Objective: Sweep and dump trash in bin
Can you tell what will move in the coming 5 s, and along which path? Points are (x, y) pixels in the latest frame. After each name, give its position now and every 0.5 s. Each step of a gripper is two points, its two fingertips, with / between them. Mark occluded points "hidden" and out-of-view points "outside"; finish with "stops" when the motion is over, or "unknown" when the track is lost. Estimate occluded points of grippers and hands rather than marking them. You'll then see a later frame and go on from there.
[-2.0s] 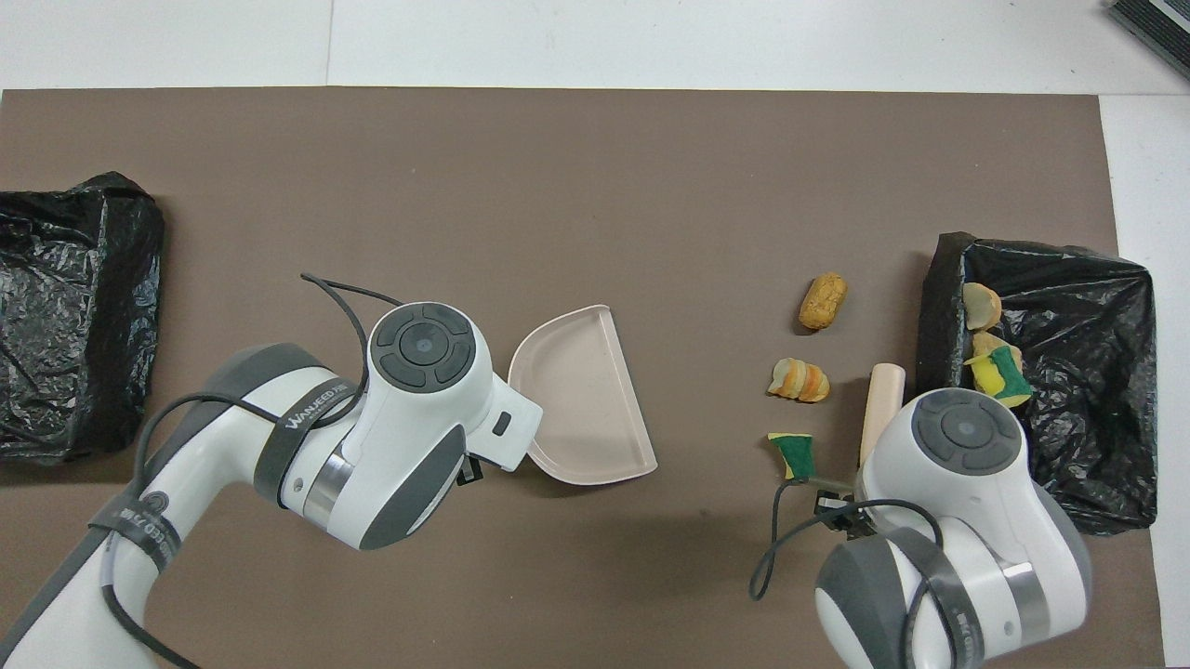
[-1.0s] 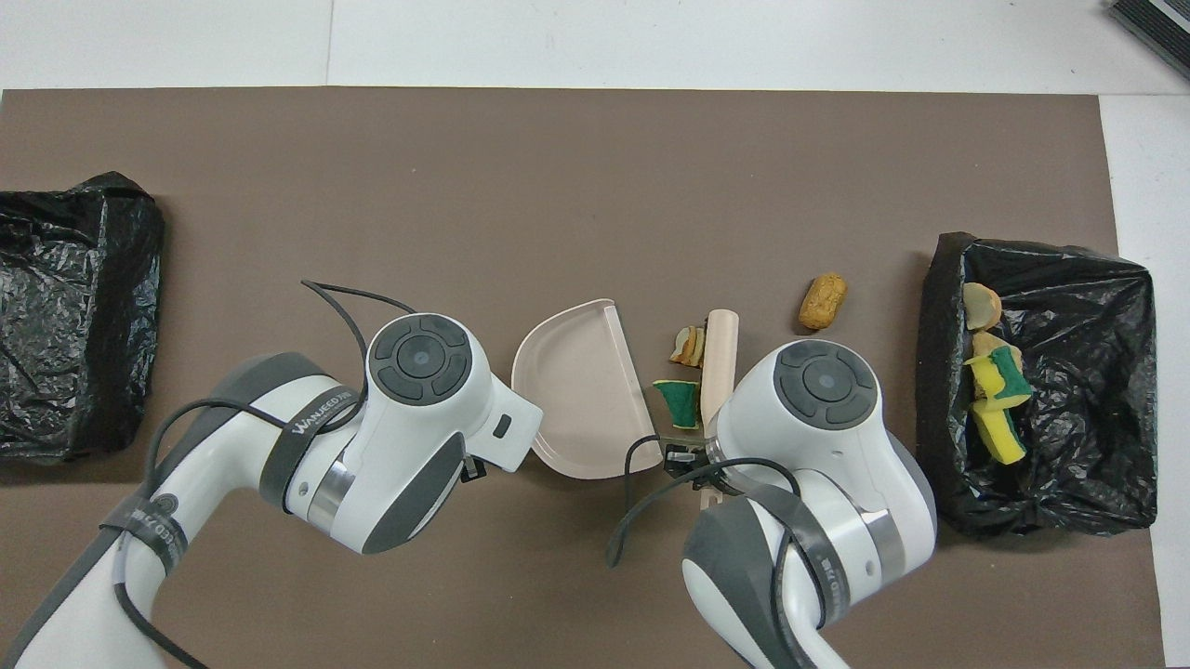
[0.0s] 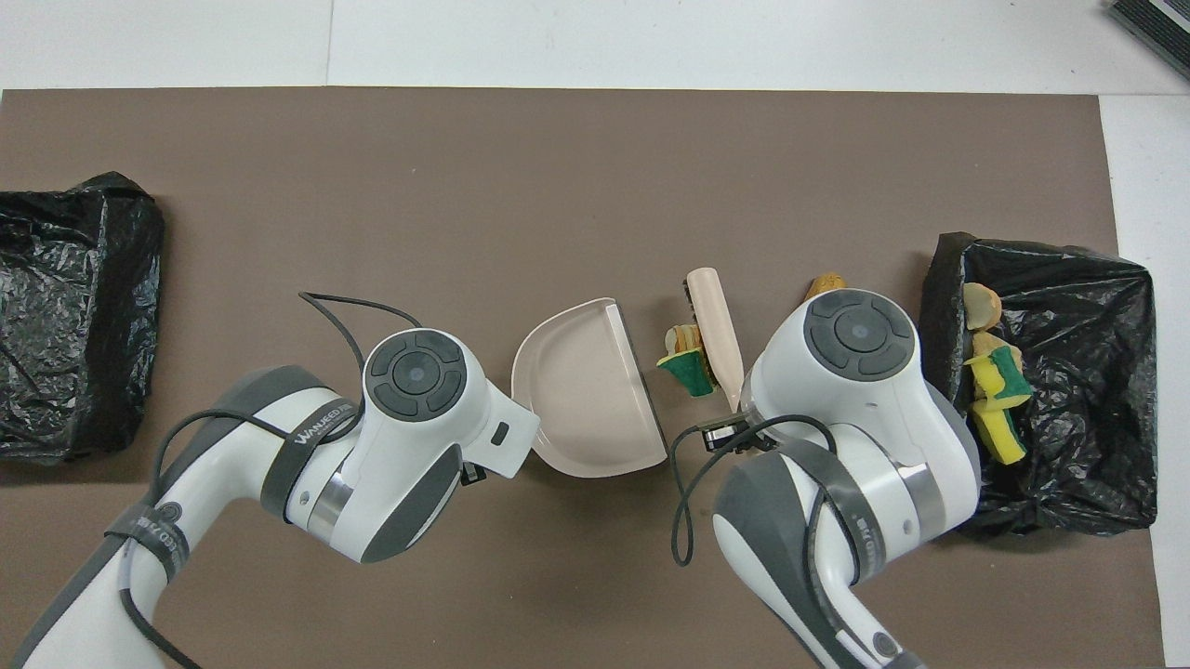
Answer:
beige dustpan: (567, 394) (567, 394) (567, 394) (567, 394) (563, 391) (561, 384) (558, 379) (556, 377) (554, 376) (552, 372) (551, 363)
beige hand brush: (729, 372) (760, 368) (715, 387) (638, 409) (650, 396) (661, 381) (652, 374) (633, 370) stops
striped toy croissant: (690, 344) (690, 344) (669, 352) (601, 378) (602, 374) (601, 366) (596, 358) (587, 356) stops
yellow and green sponge piece: (688, 372) (716, 364) (676, 384) (599, 413) (611, 398) (616, 383) (610, 370) (597, 355) (602, 345) (603, 342) (621, 330)
robot's right gripper: (759, 440)/(738, 444) (792, 426)/(772, 431) (746, 445)/(728, 450) (651, 482)/(631, 485) (671, 459)/(652, 461) (690, 442)/(670, 445) (669, 440)/(650, 439) (621, 438)/(602, 432) (613, 432)/(595, 423) (624, 447)/(604, 440) (621, 437)/(601, 430)

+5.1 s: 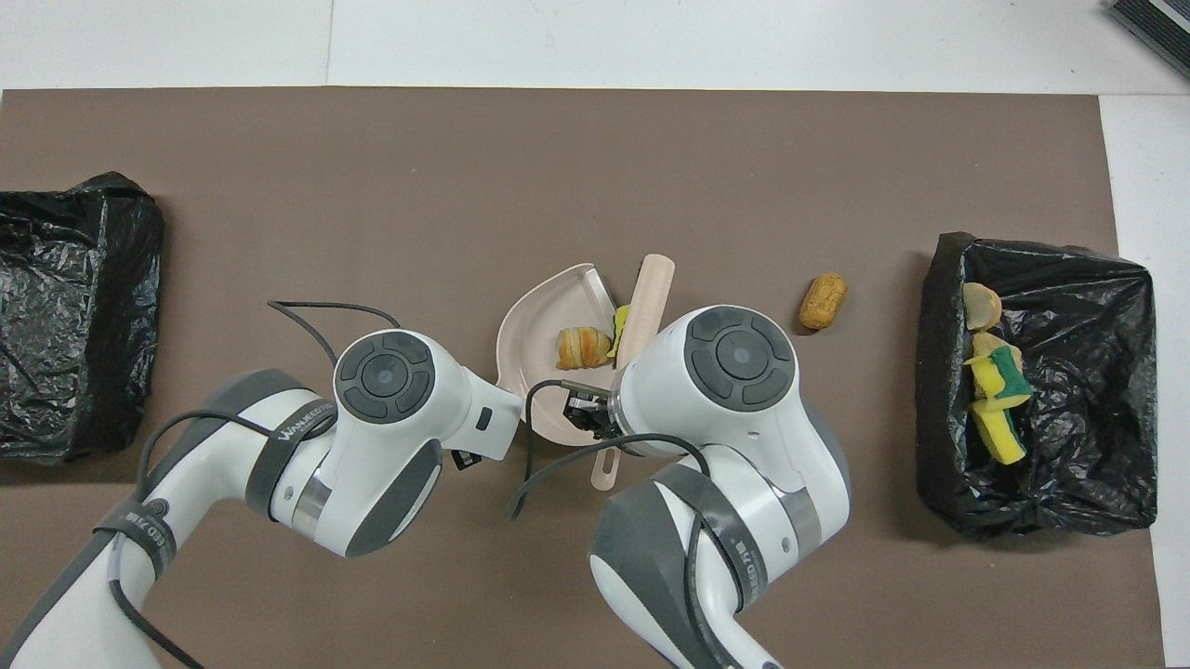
beige dustpan: (550, 362) (547, 355) (529, 337) (501, 317) (476, 293) (516, 320) (538, 358) (558, 384) (574, 372) (566, 347) (532, 319)
beige hand brush: (632, 368) (659, 356) (753, 339) (871, 322) (886, 329) (822, 354) (763, 365) (717, 380) (643, 408) (645, 391) (677, 364)
striped toy croissant: (582, 347) (578, 339) (557, 320) (524, 301) (464, 287) (501, 312) (522, 346) (540, 367) (555, 358) (550, 335) (519, 312)
yellow and green sponge piece: (623, 329) (622, 319) (603, 301) (571, 280) (502, 273) (541, 304) (563, 345) (579, 372) (583, 368) (577, 348) (550, 324)
brown toy nugget: (822, 301) (822, 301) hidden (822, 301) (817, 304) (773, 329) (717, 338) (676, 348) (609, 382) (599, 369) (581, 346)
robot's left gripper: (463, 425)/(453, 404) (462, 422)/(452, 401) (449, 406)/(439, 386) (405, 380)/(397, 360) (386, 363)/(378, 343) (418, 380)/(410, 359) (419, 413)/(411, 392) (454, 427)/(447, 404) (465, 419)/(458, 397) (467, 392)/(460, 371) (435, 370)/(429, 349)
robot's right gripper: (622, 437)/(601, 430) (643, 428)/(622, 425) (799, 412)/(778, 415) (903, 383)/(881, 387) (918, 386)/(898, 389) (853, 411)/(833, 416) (787, 421)/(768, 422) (732, 441)/(713, 440) (657, 482)/(638, 484) (659, 462)/(639, 463) (695, 430)/(674, 433)

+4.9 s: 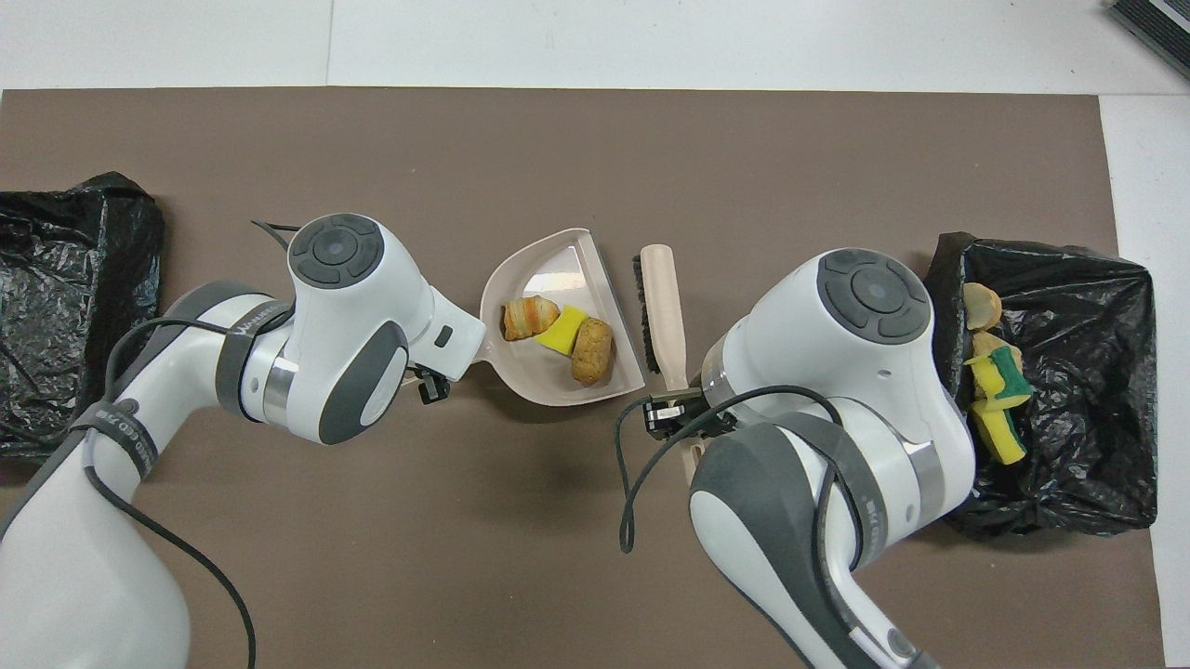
beige dustpan: (543, 325) (482, 292) (359, 267) (151, 312) hidden hidden hidden hidden hidden (49, 341) (198, 334)
beige hand brush: (673, 359) (695, 386) (637, 444) (558, 502) (552, 517) (554, 520) stops
striped toy croissant: (530, 318) (470, 284) (349, 261) (157, 296) hidden hidden hidden (22, 327) (22, 327) hidden hidden
yellow and green sponge piece: (560, 331) (504, 296) (383, 273) (181, 319) hidden hidden hidden (32, 366) (32, 366) hidden hidden
brown toy nugget: (591, 351) (533, 321) (404, 305) (185, 361) hidden hidden hidden (33, 409) (33, 409) hidden (33, 409)
robot's left gripper: (441, 374)/(434, 353) (387, 344)/(381, 322) (232, 315)/(230, 292) (25, 346)/(29, 320) outside outside outside outside outside outside (27, 367)/(27, 338)
robot's right gripper: (692, 433)/(671, 435) (719, 451)/(697, 454) (661, 507)/(639, 508) (560, 575)/(538, 574) (560, 589)/(539, 588) (567, 586)/(547, 587) (569, 585)/(549, 586) (571, 584)/(551, 585) (568, 579)/(538, 580) (623, 529)/(556, 541) (701, 474)/(621, 476)

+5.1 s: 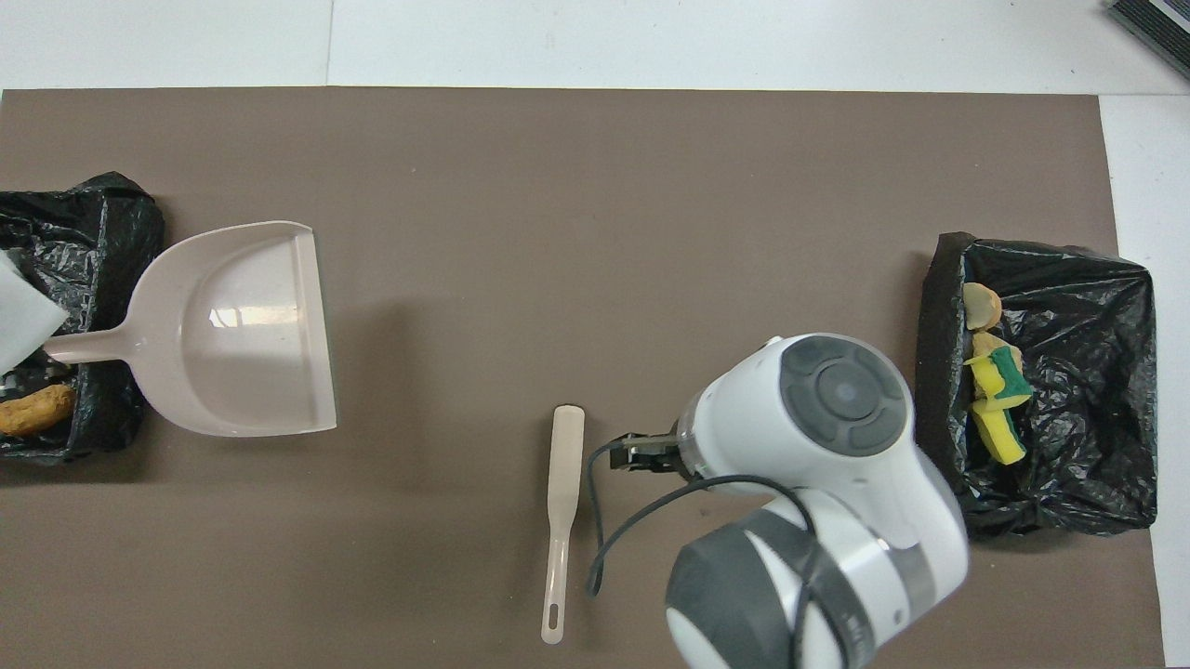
beige dustpan: (216, 333) (341, 286) (429, 253) (503, 230) (557, 248) (567, 256) stops
robot's left gripper: (49, 367)/(50, 338) (235, 359)/(222, 337) (364, 359)/(343, 346) (492, 343)/(467, 339) (571, 345)/(547, 345) (578, 325)/(516, 329) (424, 261)/(347, 274) (247, 261)/(162, 262) (135, 289)/(35, 284) (118, 306)/(14, 302) (118, 322)/(14, 315)
robot's right gripper: (715, 462)/(635, 461) (875, 376)/(789, 367) (1001, 313)/(901, 300) (1061, 312)/(954, 295) (1093, 287)/(987, 276) (1067, 318)/(963, 308) (1056, 328)/(953, 319) (1055, 329)/(952, 320) (1055, 329)/(952, 320) (1054, 329)/(951, 320) (1081, 328)/(978, 315)

